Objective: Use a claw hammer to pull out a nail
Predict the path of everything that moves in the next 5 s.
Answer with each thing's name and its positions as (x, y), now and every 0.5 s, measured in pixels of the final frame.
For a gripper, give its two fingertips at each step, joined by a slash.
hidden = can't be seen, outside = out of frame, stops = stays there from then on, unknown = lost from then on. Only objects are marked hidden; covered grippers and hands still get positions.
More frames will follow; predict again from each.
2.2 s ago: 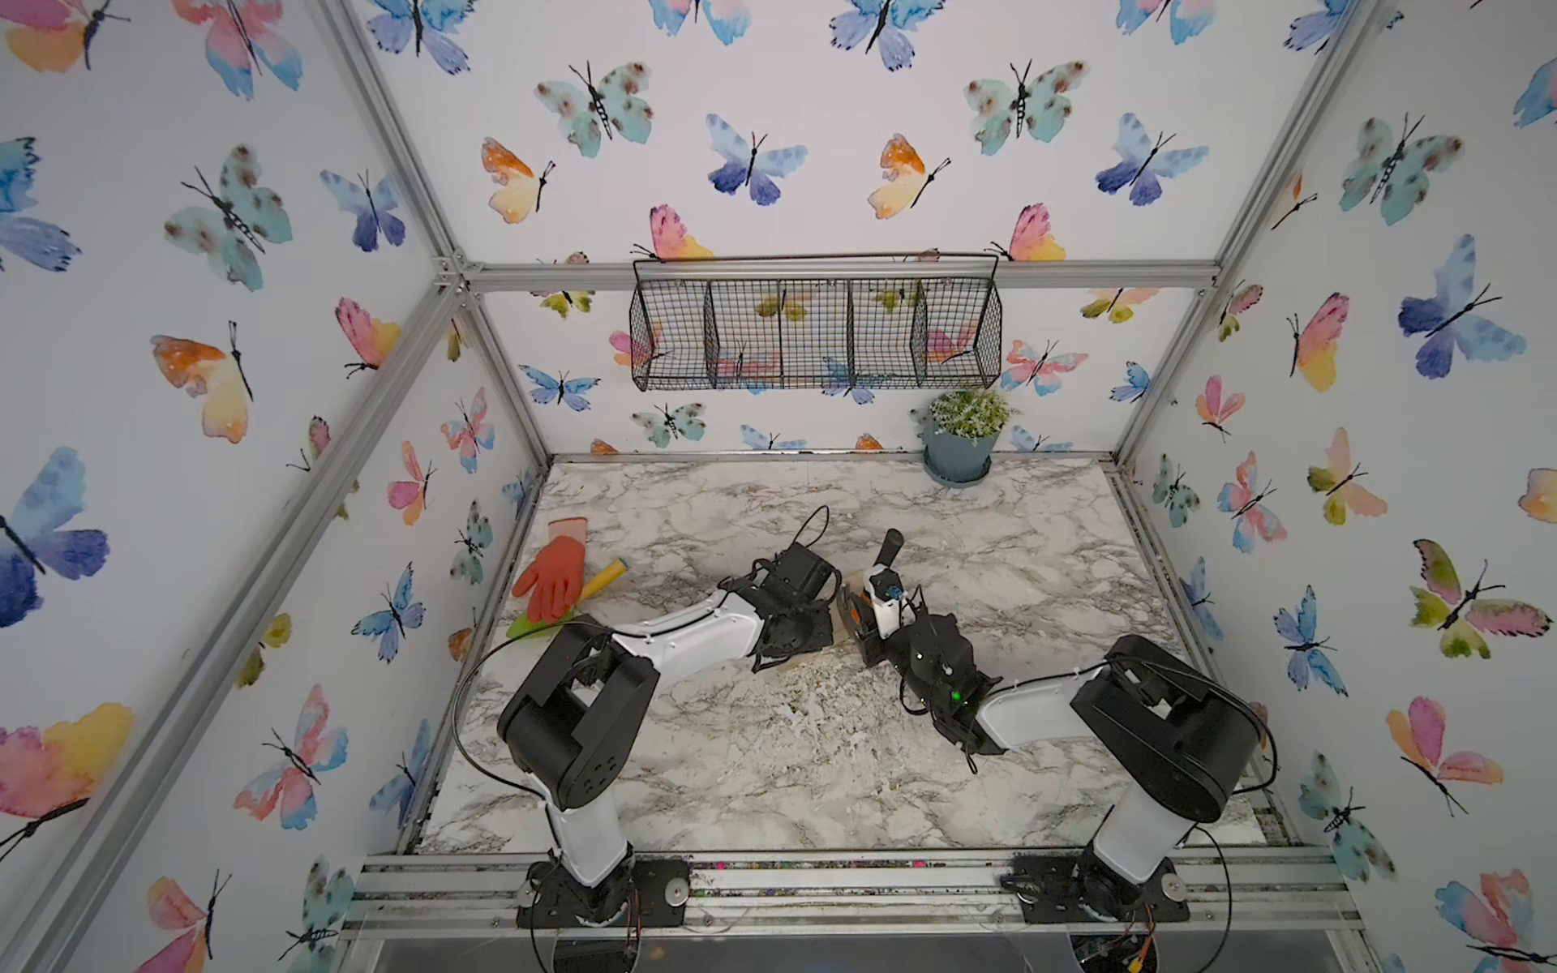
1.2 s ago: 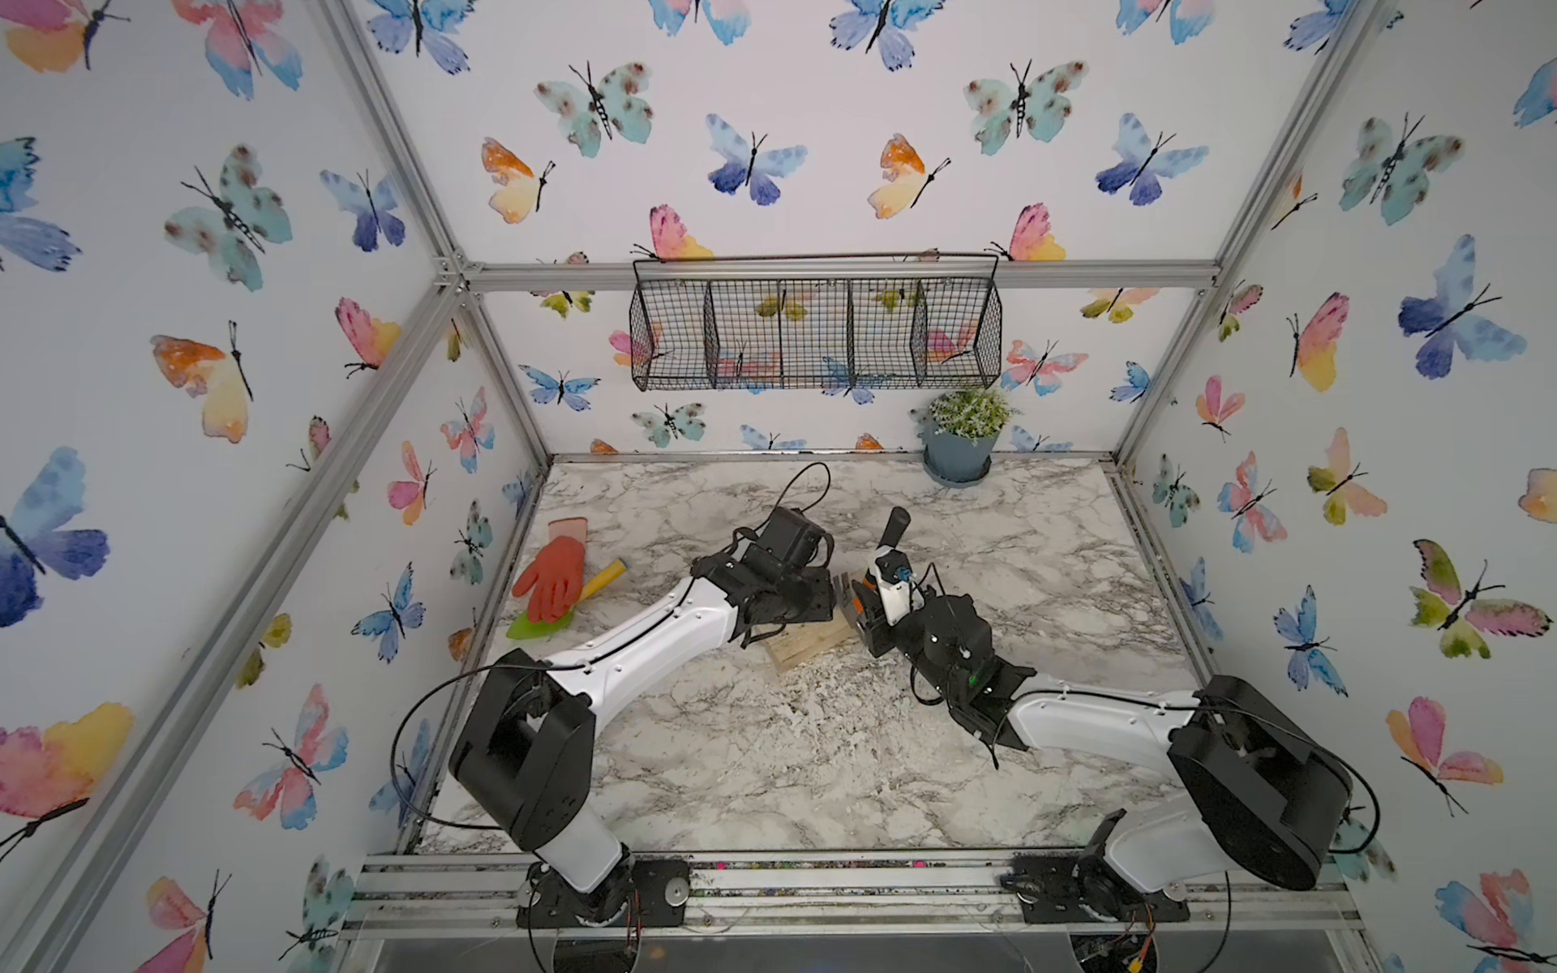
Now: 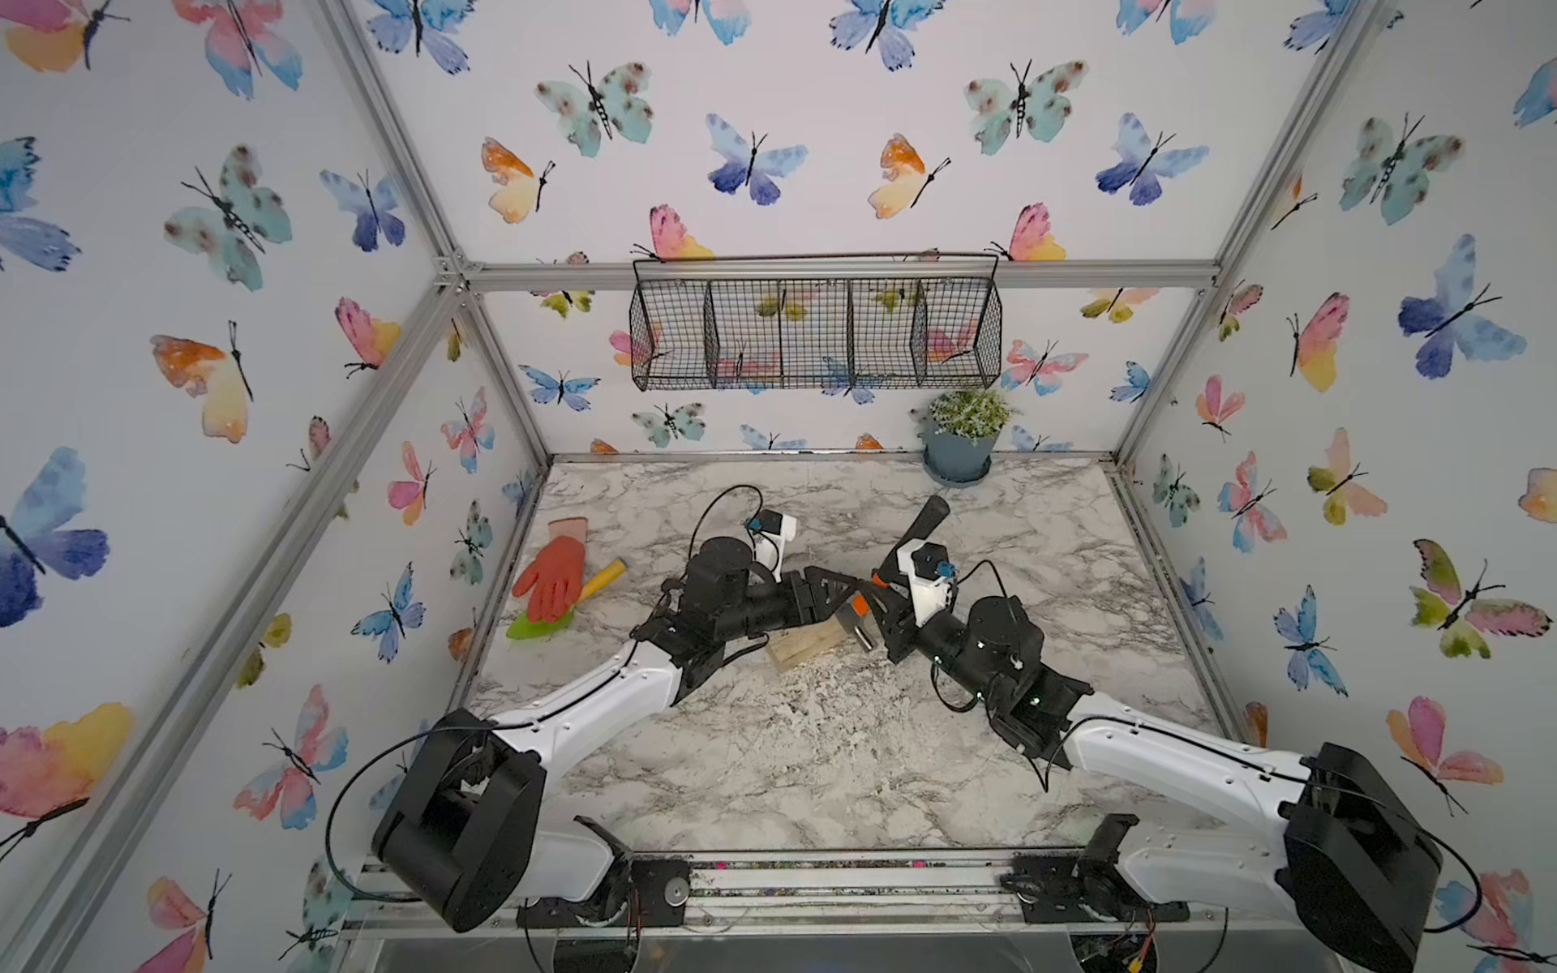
claw hammer with orange and black handle: (890, 574) (884, 566) (878, 557) (855, 561) (848, 560) (858, 582) (873, 620) (875, 631) (874, 635) (865, 619) (844, 573)
robot's left gripper: (829, 588)/(854, 582) (848, 595)/(852, 595) (842, 585)/(845, 585) (806, 579)/(809, 579) (780, 569)/(783, 570) (786, 570)/(790, 572) (814, 581)/(817, 584) (805, 576)/(808, 579) (805, 581)/(807, 583) (804, 581)/(806, 583) (774, 571)/(778, 572)
robot's right gripper: (859, 581)/(870, 573) (858, 580)/(867, 573) (860, 581)/(880, 567) (869, 567)/(905, 549) (878, 510)/(919, 491) (859, 531)/(892, 516) (844, 603)/(868, 591) (850, 639)/(870, 630) (849, 641)/(858, 638) (851, 628)/(869, 620) (912, 580)/(950, 565)

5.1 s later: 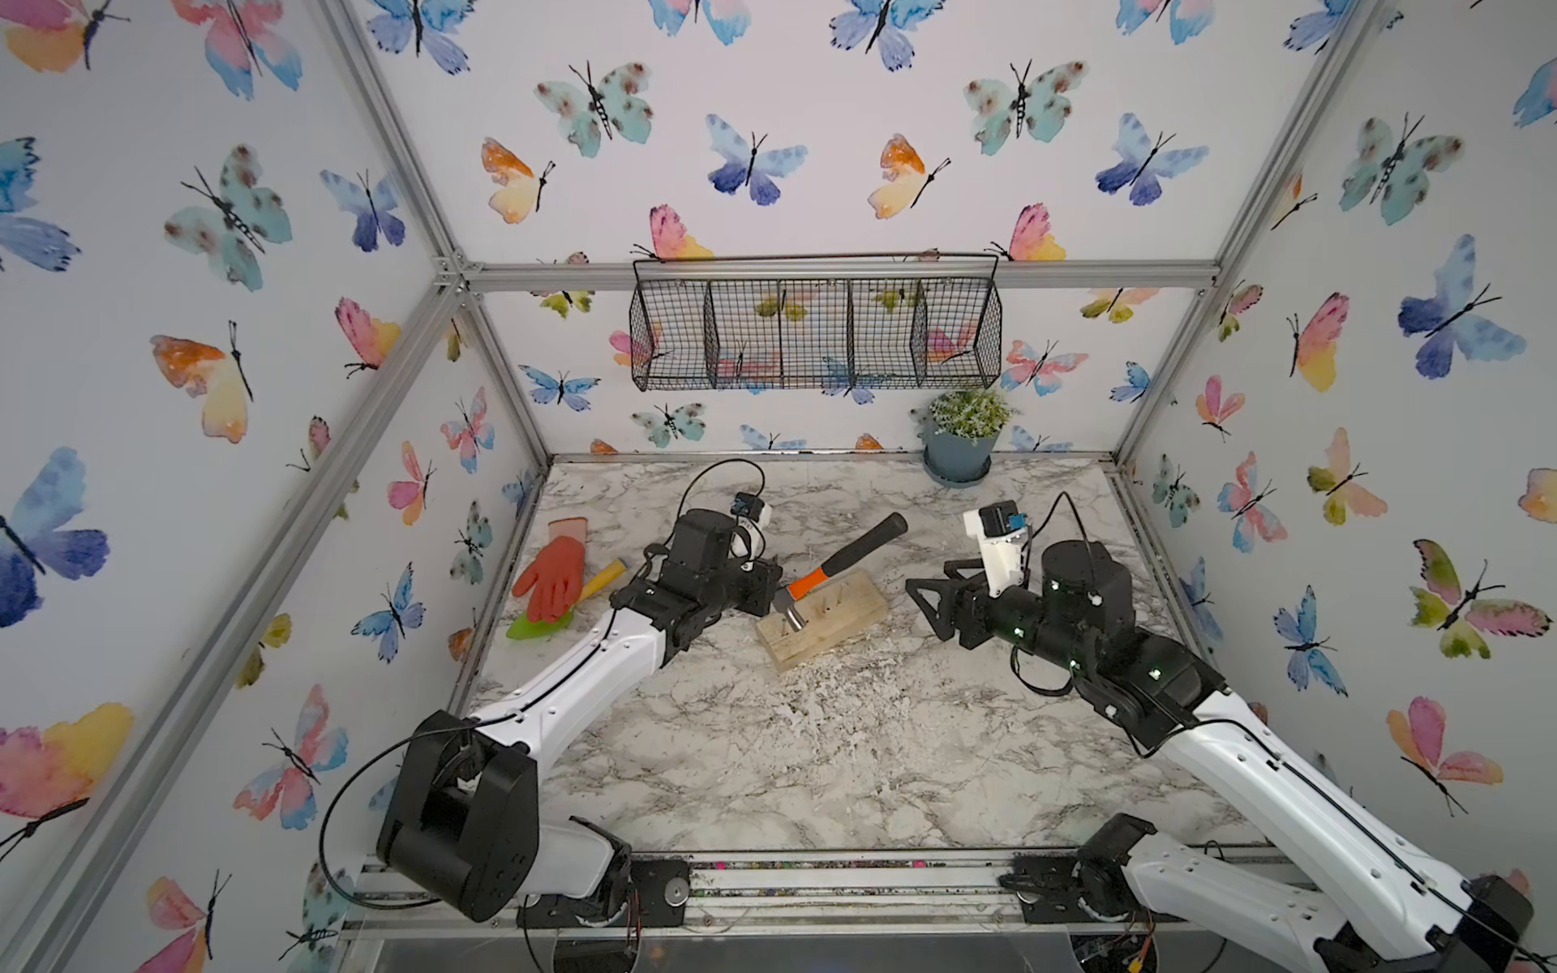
claw hammer with orange and black handle: (839, 564) (864, 540) (869, 551) (875, 562) (882, 569) (897, 575) (904, 573) (905, 574) (903, 586) (895, 595) (880, 591)
robot's left gripper: (775, 570)/(778, 571) (817, 567)/(820, 567) (836, 583)/(839, 583) (832, 586)/(835, 587) (830, 591)/(834, 591) (794, 584)/(828, 585) (811, 648)/(833, 647) (793, 656)/(816, 656) (768, 639)/(792, 637) (798, 590)/(800, 590) (789, 613)/(791, 613)
robot's right gripper: (907, 585)/(943, 569) (875, 586)/(901, 567) (875, 545)/(903, 528) (871, 544)/(890, 534) (871, 542)/(879, 538) (887, 551)/(896, 547) (889, 546)/(898, 543) (893, 546)/(902, 542) (888, 562)/(897, 558) (883, 565)/(892, 562) (869, 557)/(877, 555)

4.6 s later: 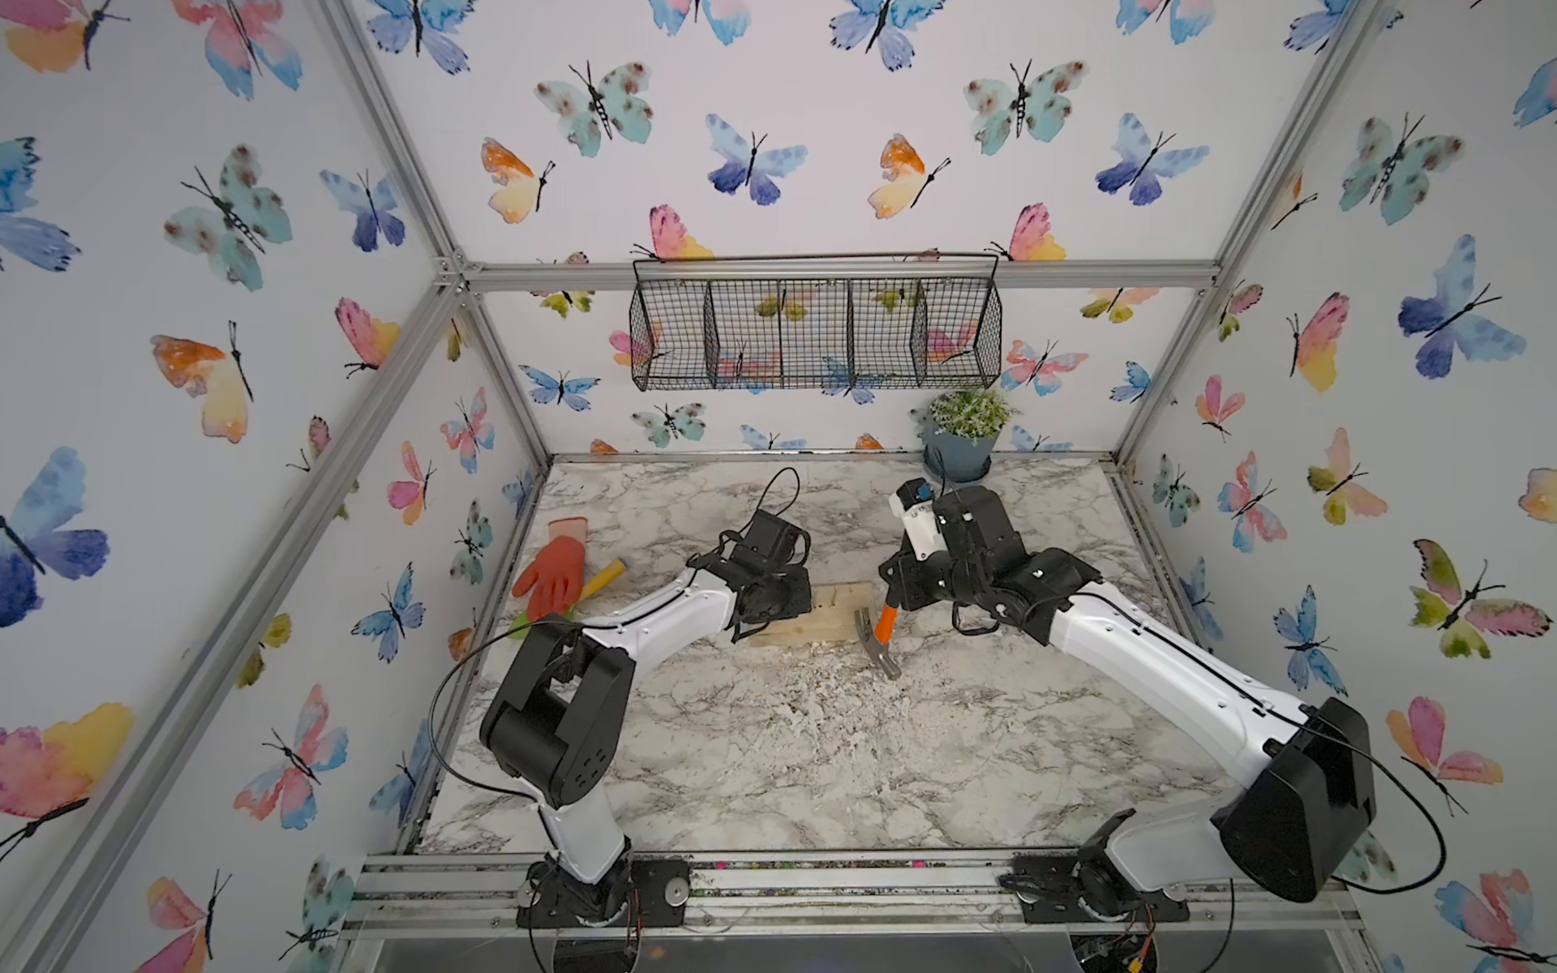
claw hammer with orange and black handle: (893, 596) (877, 590) (866, 582) (861, 571) (857, 564) (862, 571) (865, 579) (873, 587) (879, 594) stops
robot's right gripper: (881, 566)/(890, 564) (865, 556)/(874, 554) (854, 549)/(862, 547) (847, 543)/(856, 541) (847, 529)/(856, 528) (853, 535)/(862, 533) (852, 543)/(861, 540) (855, 551)/(864, 547) (861, 562)/(869, 558) (862, 568)/(870, 564) (865, 573)/(874, 570)

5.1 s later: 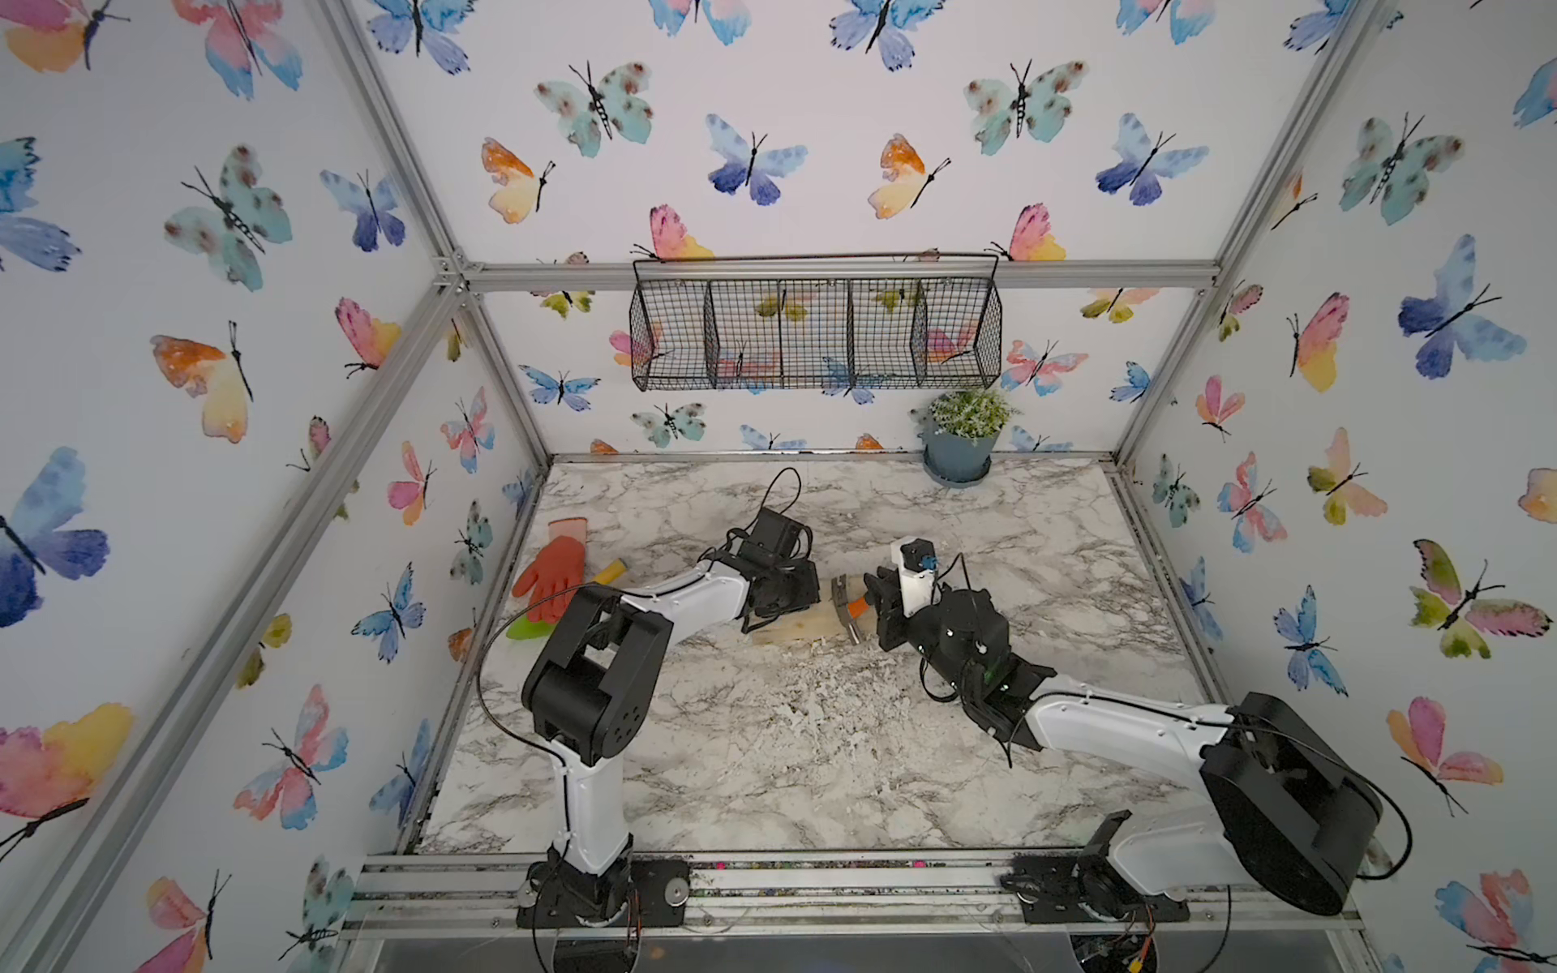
claw hammer with orange and black handle: (885, 603) (885, 606) (885, 611) (885, 616) (887, 621) (889, 627) (894, 634) (897, 643) (896, 657) (909, 672) (918, 665)
robot's right gripper: (865, 575)/(874, 571) (865, 578)/(873, 574) (864, 583)/(873, 579) (864, 589)/(873, 585) (865, 596)/(874, 592) (868, 602)/(877, 599) (873, 612)/(883, 608) (876, 621)/(886, 618) (876, 636)/(885, 633) (892, 644)/(901, 640) (898, 631)/(907, 627)

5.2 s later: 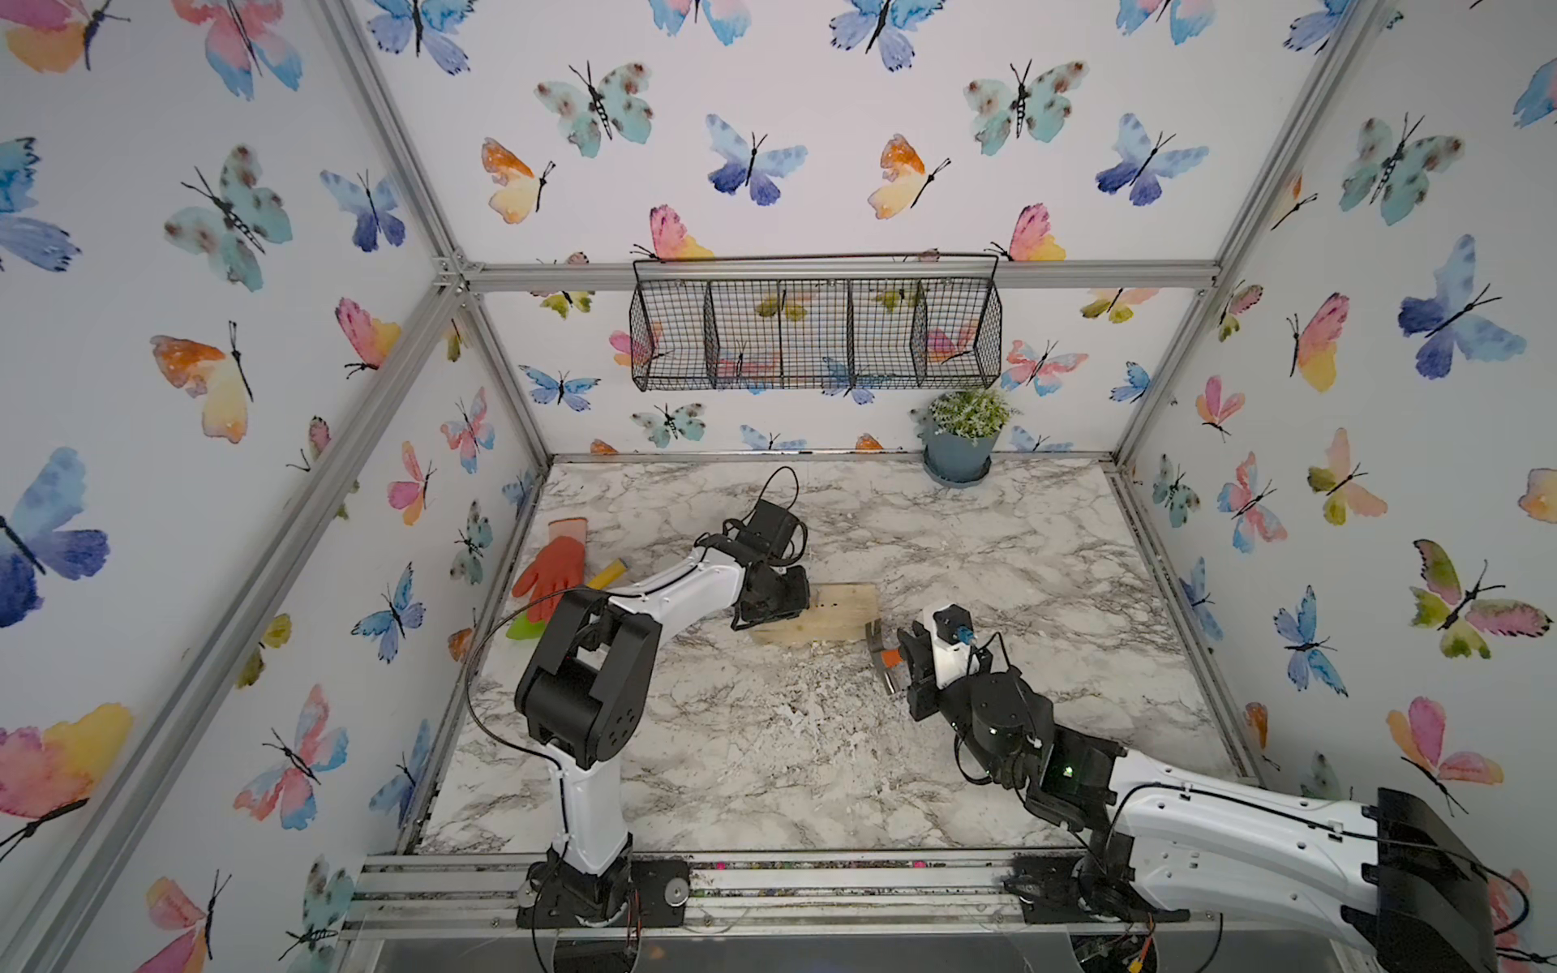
claw hammer with orange and black handle: (920, 659) (917, 652) (905, 642) (899, 628) (893, 615) (889, 603) (886, 605) (879, 603) (871, 599) (864, 596) (858, 589)
robot's left gripper: (792, 609)/(798, 608) (764, 600)/(778, 598) (702, 636)/(725, 629) (712, 633)/(738, 625) (740, 632)/(763, 625) (762, 608)/(780, 603) (791, 619)/(803, 617) stops
robot's right gripper: (900, 629)/(910, 625) (899, 622)/(910, 617) (888, 610)/(899, 606) (889, 592)/(900, 587) (884, 583)/(895, 579) (875, 565)/(886, 561) (874, 577)/(884, 573) (861, 577)/(871, 573) (854, 561)/(863, 558) (851, 560)/(860, 557) (844, 551)/(852, 549)

